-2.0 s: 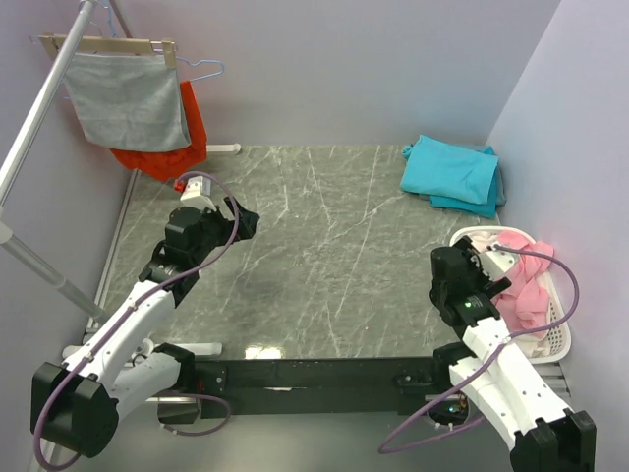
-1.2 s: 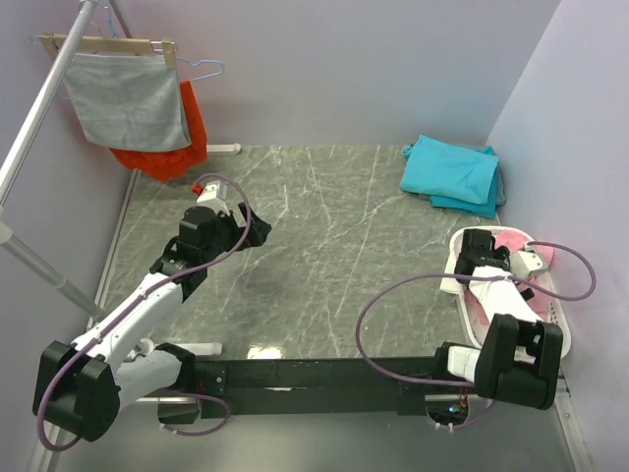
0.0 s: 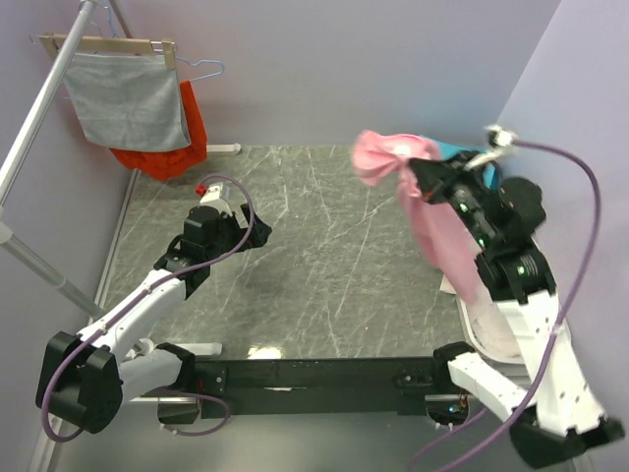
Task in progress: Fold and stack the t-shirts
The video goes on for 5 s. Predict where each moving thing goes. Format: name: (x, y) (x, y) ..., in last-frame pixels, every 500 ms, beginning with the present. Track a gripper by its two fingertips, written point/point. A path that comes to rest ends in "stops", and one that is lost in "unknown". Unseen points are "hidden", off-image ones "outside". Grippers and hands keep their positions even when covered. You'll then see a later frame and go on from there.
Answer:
pink t-shirt: (430, 205) (273, 208) (293, 277) (297, 278) (297, 277) (299, 269) (301, 261) (299, 247) (298, 250) (299, 269) (301, 224)
robot's left gripper: (241, 233)/(270, 228) (222, 219)/(252, 210) (218, 225)/(249, 216) (220, 248)/(249, 237) (220, 255)/(248, 243) (231, 260)/(246, 253) (239, 254)/(239, 254) (215, 177)/(215, 177) (187, 195)/(187, 195) (228, 194)/(228, 194) (233, 221)/(233, 221)
robot's right gripper: (410, 158)/(410, 158) (295, 161)/(295, 161) (356, 258)/(381, 257) (325, 228)/(354, 224) (300, 241)/(322, 232) (310, 246)/(313, 245) (324, 223)/(324, 223) (382, 170)/(382, 170) (418, 195)/(418, 195) (397, 193)/(397, 193) (367, 257)/(367, 257)

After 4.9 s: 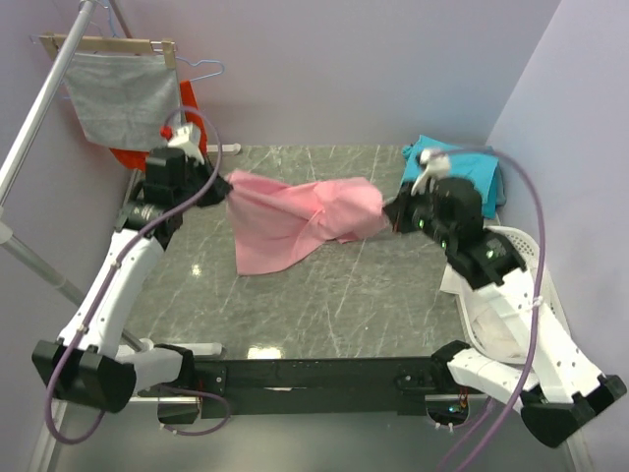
pink t-shirt: (297, 216) (312, 246) (318, 259) (318, 259) (319, 253) (286, 233) (291, 232) (297, 231) (304, 176) (306, 220) (311, 254)
robot's left gripper: (232, 186)/(232, 186) (236, 254)/(236, 254) (241, 248)/(241, 248) (242, 246)/(242, 246) (235, 243)/(235, 243) (184, 189)/(184, 189) (173, 199)/(173, 199) (202, 183)/(202, 183) (200, 105)/(200, 105) (217, 189)/(217, 189) (223, 228)/(224, 228)
robot's right gripper: (383, 206)/(383, 206) (361, 293)/(383, 290) (352, 249)/(367, 250) (336, 252)/(343, 252) (353, 224)/(353, 224) (413, 181)/(413, 181) (401, 229)/(401, 229) (408, 188)/(408, 188) (411, 103)/(411, 103) (378, 227)/(378, 227) (367, 256)/(397, 252)

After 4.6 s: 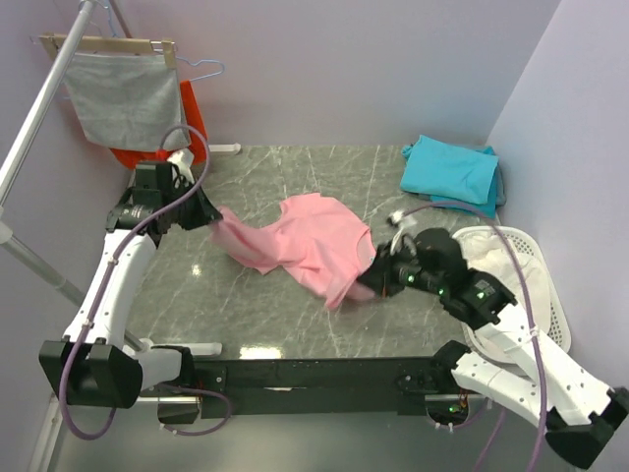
pink t-shirt: (306, 244) (313, 258) (321, 272) (321, 272) (321, 272) (321, 272) (326, 222) (289, 207) (308, 258) (301, 283) (305, 270)
robot's left gripper: (221, 215)/(221, 215) (224, 227)/(224, 227) (232, 231)/(232, 231) (233, 234)/(233, 234) (234, 235)/(234, 235) (232, 235)/(232, 235) (203, 208)/(203, 208) (158, 168)/(158, 168) (150, 180)/(150, 180) (197, 195)/(197, 195) (219, 205)/(219, 205)
robot's right gripper: (358, 276)/(360, 275) (366, 236)/(397, 236) (349, 203)/(372, 205) (330, 198)/(350, 198) (331, 208)/(342, 207) (335, 210)/(335, 210) (379, 139)/(379, 139) (417, 164)/(417, 164) (452, 184)/(452, 184) (384, 179)/(384, 179) (367, 183)/(367, 183)

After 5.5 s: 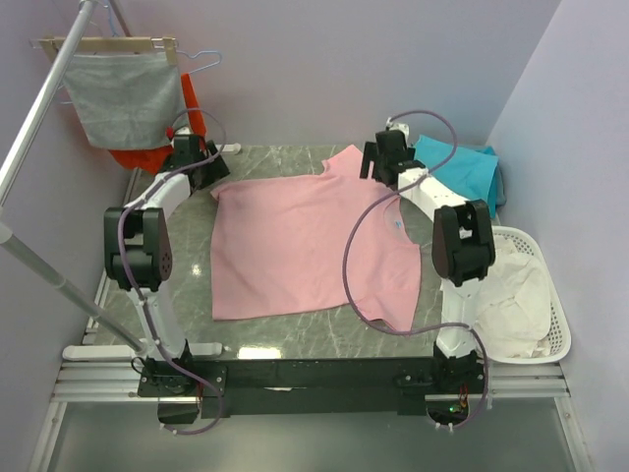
pink t-shirt: (314, 242) (314, 242) (314, 244) (312, 257) (311, 269) stops
robot's left gripper: (199, 186)/(225, 172) (242, 231)/(269, 220) (239, 260)/(266, 248) (232, 282)/(260, 269) (217, 233)/(246, 218) (202, 218)/(229, 203) (196, 227)/(223, 212) (196, 227)/(222, 212) (196, 199)/(221, 184) (194, 203)/(219, 187) (196, 216)/(220, 201)
robot's right gripper: (369, 171)/(396, 175) (361, 191)/(389, 195) (349, 257)/(375, 258) (338, 317)/(366, 315) (348, 242)/(380, 243) (360, 184)/(387, 189) (359, 186)/(387, 191) (359, 190)/(386, 194) (360, 196)/(387, 200) stops

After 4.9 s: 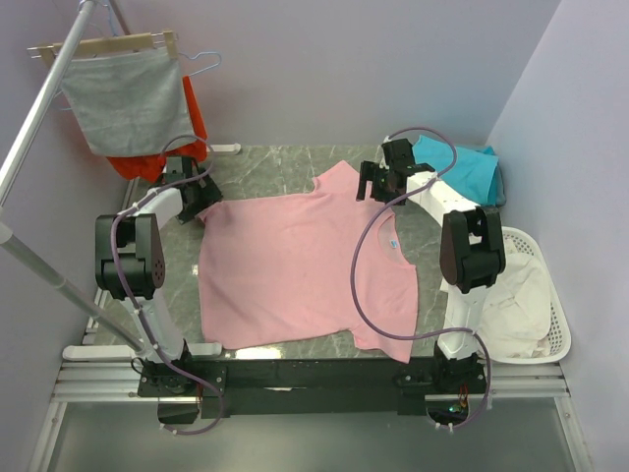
pink t-shirt: (310, 265) (310, 265) (310, 265) (309, 265) (307, 264) (306, 264) (306, 264) (299, 263) (298, 262) (301, 259) (313, 252)
robot's left gripper: (194, 216)/(219, 199) (202, 211)/(216, 201) (212, 209)/(212, 209) (204, 194)/(204, 194) (198, 194)/(200, 193) (202, 204)/(202, 204) (197, 206)/(204, 202) (181, 211)/(205, 195) (193, 203)/(197, 200) (200, 199)/(200, 199) (210, 195)/(210, 195)
robot's right gripper: (359, 199)/(385, 202) (359, 198)/(385, 201) (360, 198)/(386, 202) (361, 198)/(388, 201) (366, 174)/(392, 179) (353, 170)/(376, 175) (352, 173)/(374, 179) (348, 176)/(369, 182) (343, 182)/(358, 185) (357, 181)/(357, 181) (373, 157)/(373, 157)

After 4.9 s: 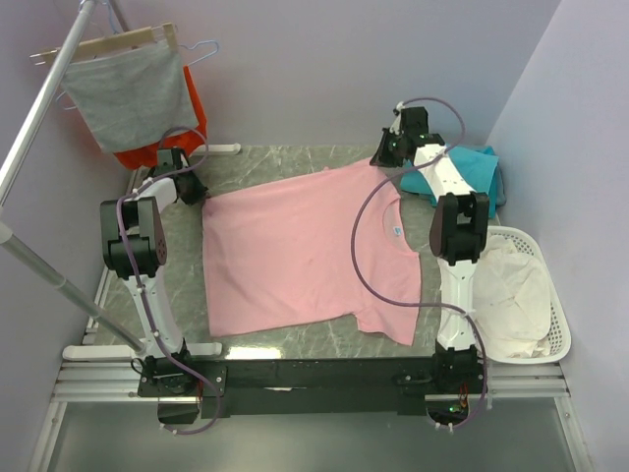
robot's left gripper: (209, 196)/(209, 196) (218, 194)/(218, 194) (220, 193)/(220, 193) (222, 203)/(222, 203) (223, 208)/(223, 208) (223, 208)/(223, 208) (224, 208)/(224, 208) (225, 200)/(225, 200) stops
robot's right gripper: (372, 163)/(372, 163) (377, 172)/(377, 172) (365, 224)/(365, 224) (369, 210)/(378, 211) (366, 205)/(375, 207) (362, 212)/(371, 214) (365, 210)/(365, 210) (365, 177)/(369, 178) (366, 192)/(382, 195) (371, 190)/(385, 193) (366, 191)/(378, 192)

